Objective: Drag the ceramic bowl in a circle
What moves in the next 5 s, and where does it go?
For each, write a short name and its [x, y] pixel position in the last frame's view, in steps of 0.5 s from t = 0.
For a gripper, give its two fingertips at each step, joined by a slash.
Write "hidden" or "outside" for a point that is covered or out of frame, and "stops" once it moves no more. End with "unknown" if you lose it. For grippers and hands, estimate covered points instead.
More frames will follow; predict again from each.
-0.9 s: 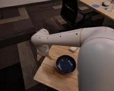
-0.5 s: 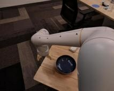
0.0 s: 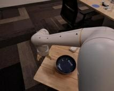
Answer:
robot gripper: [38, 60]/[51, 59] [38, 60]/[51, 59] [38, 60]/[51, 59] [38, 60]/[51, 59] [38, 60]/[51, 59] [41, 60]/[53, 59] [47, 59]/[59, 59] [52, 58]/[63, 58] [55, 53]/[66, 52] [62, 52]/[74, 52] [69, 58]/[81, 59]

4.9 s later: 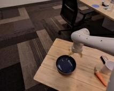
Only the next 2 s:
robot gripper: [69, 56]/[81, 57] [66, 65]/[80, 66] [61, 61]/[74, 60] [56, 57]/[68, 55] [51, 53]/[61, 50]

